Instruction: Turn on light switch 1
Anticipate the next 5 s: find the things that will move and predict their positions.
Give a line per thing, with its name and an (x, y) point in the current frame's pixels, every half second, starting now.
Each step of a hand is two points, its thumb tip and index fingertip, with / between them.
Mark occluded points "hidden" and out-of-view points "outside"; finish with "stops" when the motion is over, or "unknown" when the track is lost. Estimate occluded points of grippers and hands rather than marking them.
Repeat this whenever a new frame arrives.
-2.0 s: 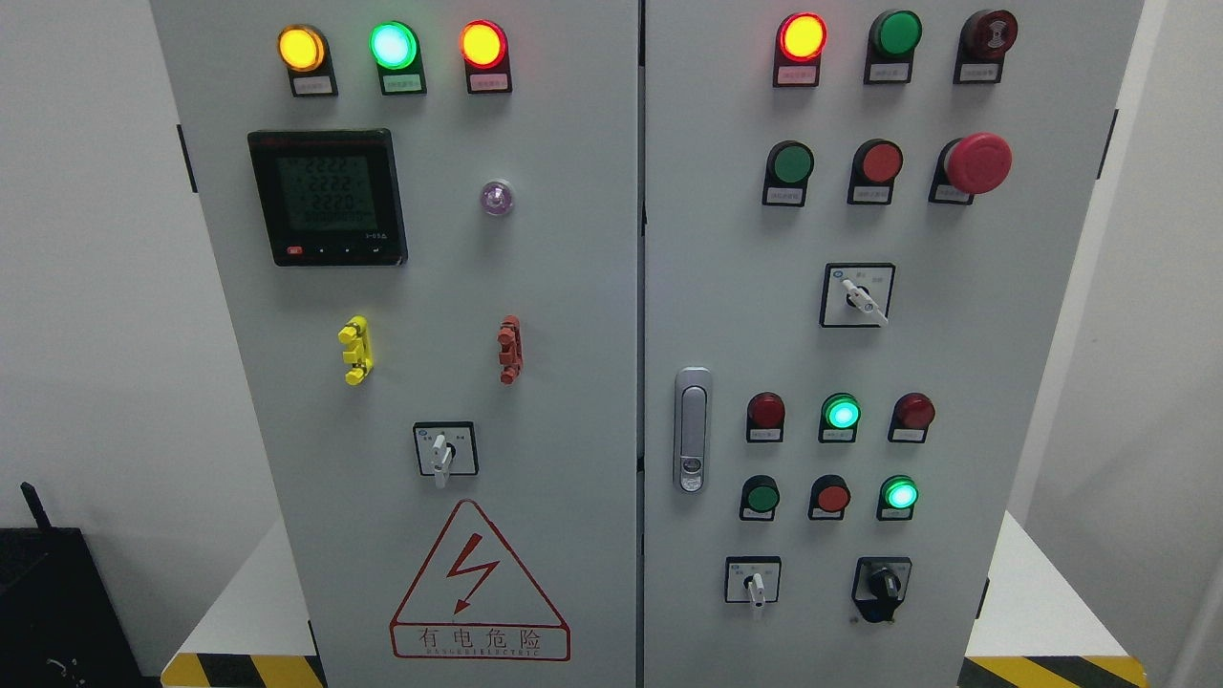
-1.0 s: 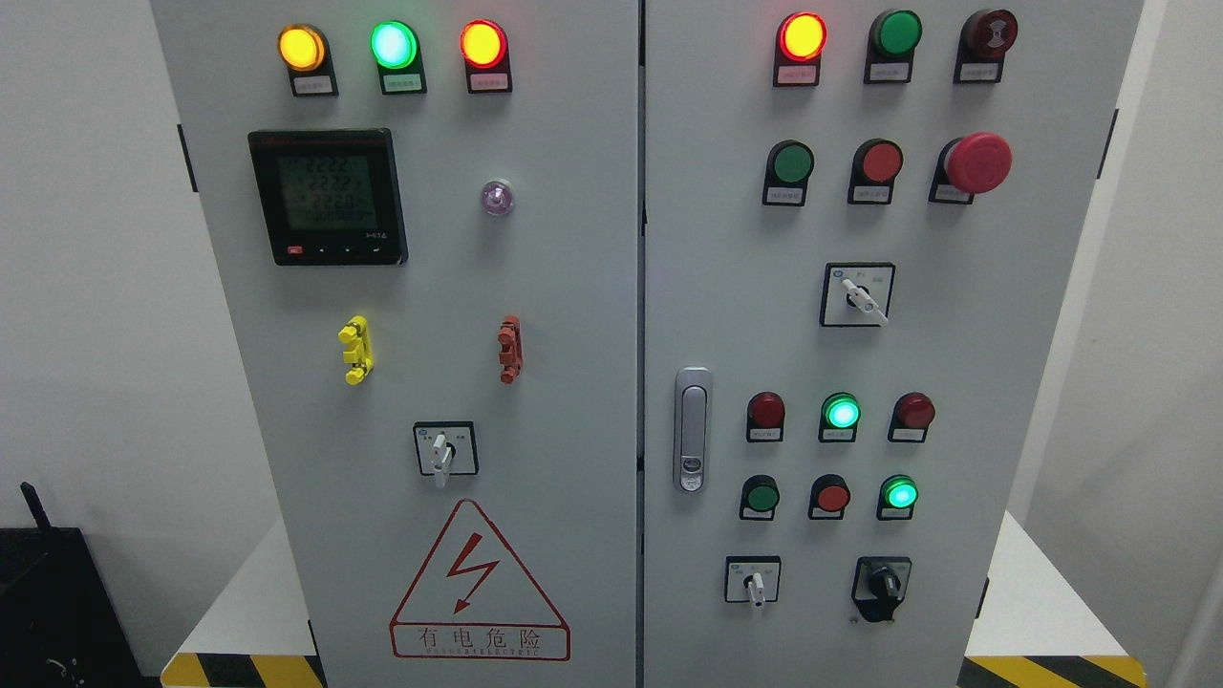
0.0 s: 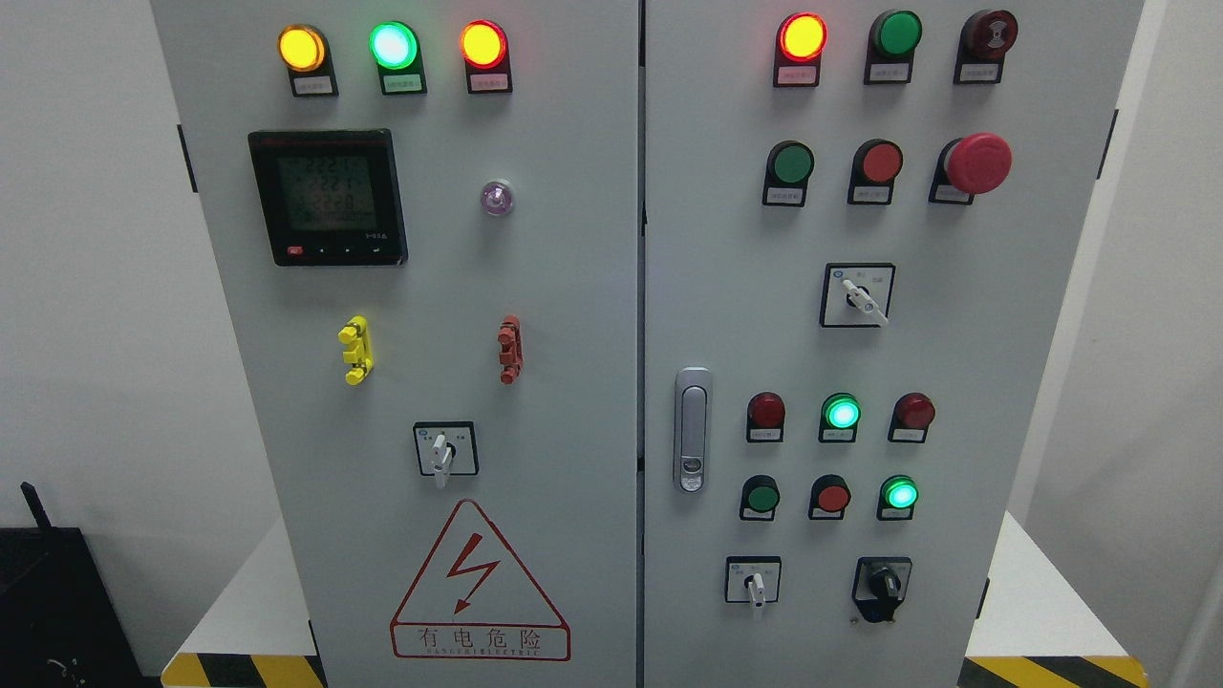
grey robot hand: outside outside outside outside (390, 686)/(375, 680) (400, 661)/(387, 646) (411, 612)/(392, 599) (423, 572)/(405, 567) (434, 544)/(415, 544) (430, 517)/(410, 521) (436, 495)/(418, 502)

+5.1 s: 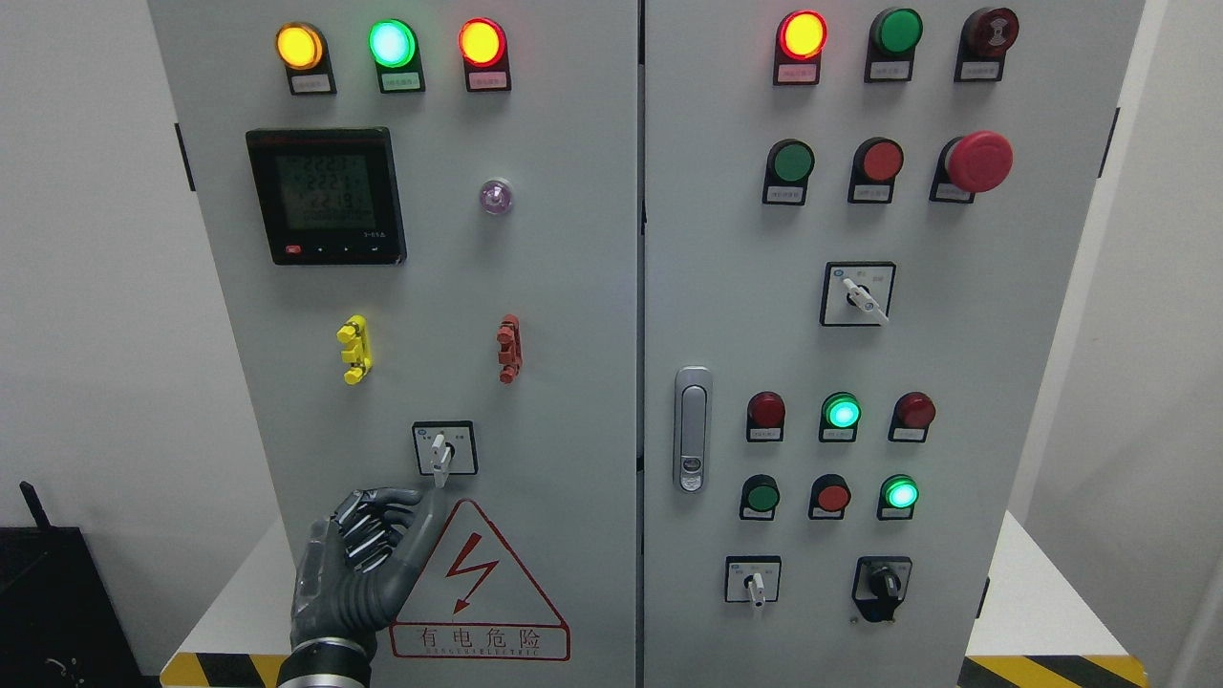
grey robot hand: (438, 491)/(420, 499) (441, 480)/(422, 489) (442, 473)/(425, 484) (439, 465)/(424, 477) (444, 462)/(428, 473) (447, 461)/(429, 473) (442, 459)/(427, 474) stops

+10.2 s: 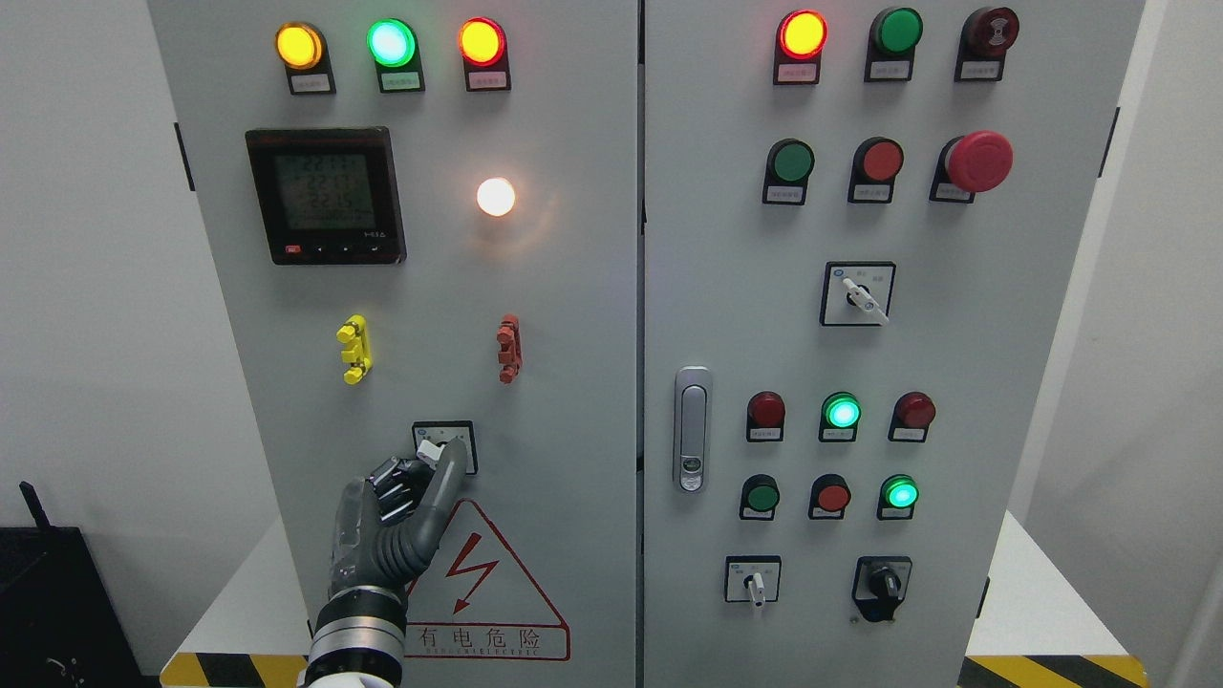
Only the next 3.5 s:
grey robot hand: (457, 441)/(430, 466) (460, 453)/(431, 484) (444, 503)/(422, 525) outside outside outside outside outside

